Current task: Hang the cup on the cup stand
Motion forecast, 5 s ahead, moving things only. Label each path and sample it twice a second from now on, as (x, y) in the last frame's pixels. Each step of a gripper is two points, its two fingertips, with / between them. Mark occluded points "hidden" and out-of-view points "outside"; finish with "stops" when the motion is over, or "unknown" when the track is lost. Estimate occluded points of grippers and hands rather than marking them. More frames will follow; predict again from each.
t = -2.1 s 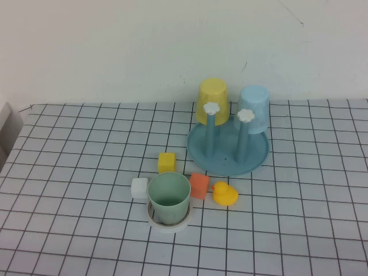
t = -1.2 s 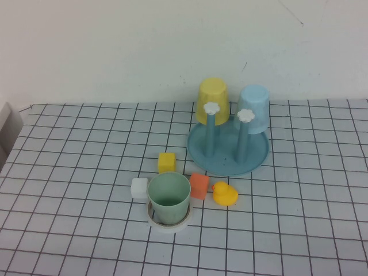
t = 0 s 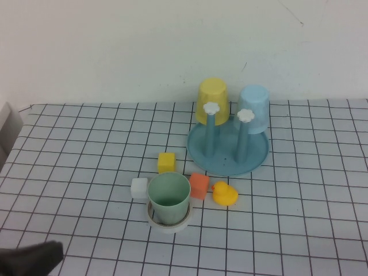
green plastic cup: (169, 198) (169, 198) (169, 198) (169, 198) (171, 198) (172, 183) (156, 168) (129, 154) (122, 103) (127, 90) (136, 98)
robot's left gripper: (55, 248)/(56, 248) (69, 191)/(69, 191) (128, 166)/(128, 166) (142, 175)/(166, 191) (157, 191)/(172, 199) (167, 189)/(168, 189) (151, 152)/(152, 153) (117, 142)/(119, 143) (100, 56)/(102, 57) (125, 75)/(127, 76) (128, 76)/(129, 77)
robot's right gripper: outside outside outside outside outside outside outside outside (327, 199)/(327, 199) (239, 105)/(248, 137) (162, 66)/(176, 108)

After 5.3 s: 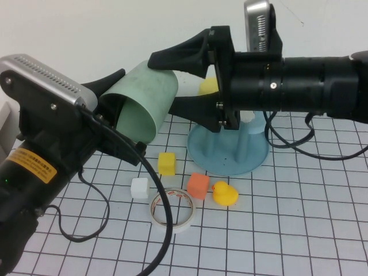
green plastic cup: (141, 102) (142, 104) (143, 107) (170, 83) (201, 63) (221, 87) (219, 81) (213, 88) (207, 118) (211, 124) (213, 123)
robot's left gripper: (128, 76)/(130, 77) (129, 78)/(130, 79) (131, 79)/(136, 81) (105, 90)/(139, 113) (35, 190)/(36, 191) outside outside outside outside outside (4, 267)/(5, 267)
robot's right gripper: (151, 61)/(167, 102) (135, 65)/(152, 107) (135, 68)/(150, 103) (158, 43)/(173, 70) (181, 49)/(202, 42) (207, 76)/(232, 62) (200, 73)/(224, 60) (196, 85)/(219, 71) (198, 83)/(224, 71) (195, 68)/(212, 64) (231, 5)/(231, 5)

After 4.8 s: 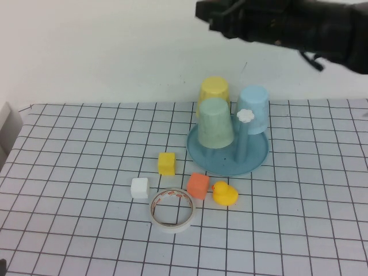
robot's right gripper: (200, 7)/(200, 7) (307, 43)/(308, 42) outside outside outside outside outside outside stops

